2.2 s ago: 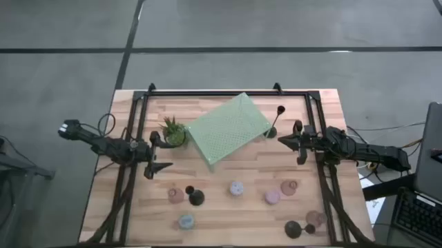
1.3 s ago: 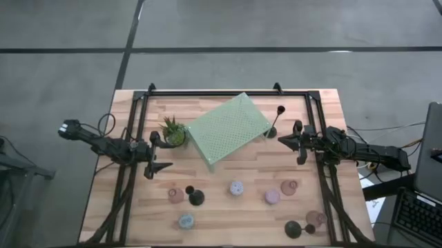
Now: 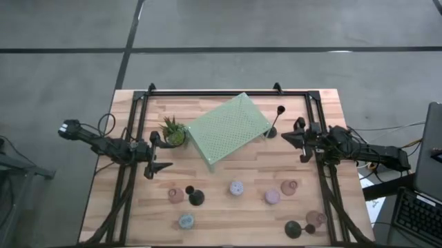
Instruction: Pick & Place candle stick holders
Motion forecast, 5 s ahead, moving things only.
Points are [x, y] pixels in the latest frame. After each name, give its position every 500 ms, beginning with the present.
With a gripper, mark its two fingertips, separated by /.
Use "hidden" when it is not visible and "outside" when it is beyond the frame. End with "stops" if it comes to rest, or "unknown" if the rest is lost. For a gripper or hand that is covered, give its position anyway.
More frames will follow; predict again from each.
tall black candlestick holder: [274, 123] [274, 123] [274, 123] [274, 123] [274, 123] [274, 123] [274, 123] [275, 120] [269, 112] [260, 104] [251, 96]
robot's right gripper: [282, 135]/[282, 135] [278, 127]/[278, 127] [277, 125]/[279, 122] [277, 122]/[282, 116] [276, 119]/[281, 114] [276, 115]/[280, 111] [274, 115]/[277, 112] [273, 111]/[273, 111] [272, 102]/[272, 102] [274, 89]/[274, 89] [251, 87]/[251, 86]

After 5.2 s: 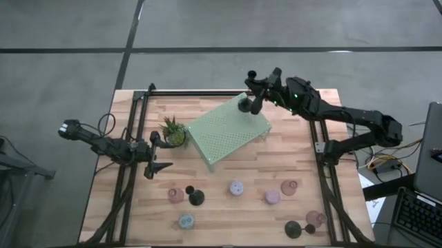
robot's right gripper: [245, 81]/[245, 81] [238, 76]/[238, 76] [240, 76]/[240, 75] [240, 76]/[241, 75] [239, 79]/[242, 76] [246, 86]/[250, 81] [257, 107]/[258, 100] [280, 140]/[277, 134] [302, 171]/[298, 167] [306, 191]/[302, 188] [309, 204]/[306, 201]

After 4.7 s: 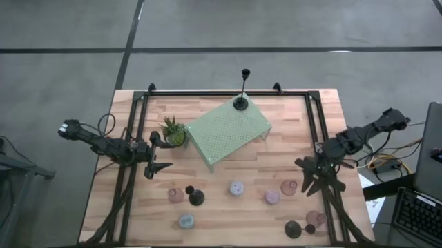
medium black candlestick holder: [298, 229] [298, 229] [298, 229] [298, 229] [298, 229] [298, 229] [297, 228] [291, 224] [285, 219] [268, 173] [259, 129]
robot's right gripper: [307, 197]/[303, 194] [312, 208]/[309, 205] [312, 215]/[309, 213] [307, 224]/[305, 222] [306, 230]/[303, 226] [307, 235]/[301, 228] [305, 235]/[300, 230] [302, 233]/[301, 232] [291, 223]/[291, 222] [272, 171]/[272, 170] [263, 121]/[263, 120]

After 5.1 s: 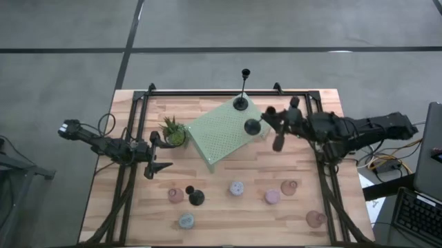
medium black candlestick holder: [258, 121] [253, 109] [252, 108] stops
robot's right gripper: [261, 116]/[261, 115] [253, 101]/[253, 101] stops

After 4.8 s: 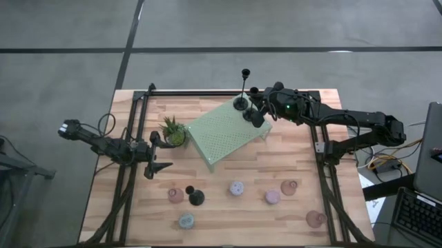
pink glass candle holder: [316, 219] [316, 219] [316, 219] [316, 219] [316, 219] [316, 219] [316, 219] [316, 219] [316, 218] [311, 209] [289, 183]
robot's right gripper: [249, 98]/[250, 97] [251, 105]/[255, 99] [261, 124]/[263, 118] [279, 173]/[277, 166] [303, 212]/[302, 205] [322, 220]/[323, 214] [323, 218]/[324, 214] [322, 216]/[322, 214] [321, 215]/[321, 214] [309, 212]/[309, 211] [292, 200]/[292, 199]

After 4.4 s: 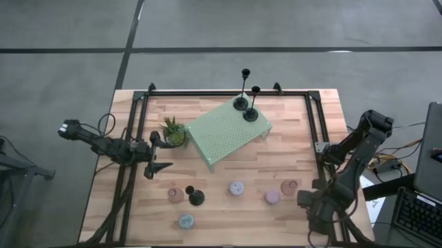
pink glass candle holder: [315, 214] [293, 188] [272, 163] [249, 135] [240, 130] [241, 130] [248, 126] [251, 125] [251, 125] [251, 126] [250, 129]
robot's right gripper: [313, 213]/[313, 212] [298, 205]/[298, 204] [269, 170]/[270, 169] [255, 138]/[255, 137] [249, 132]/[250, 131] [248, 131]/[248, 131] [253, 127]/[253, 127] [257, 125]/[257, 124] [254, 126]/[255, 125] [252, 126]/[254, 123] [249, 123]/[251, 120]

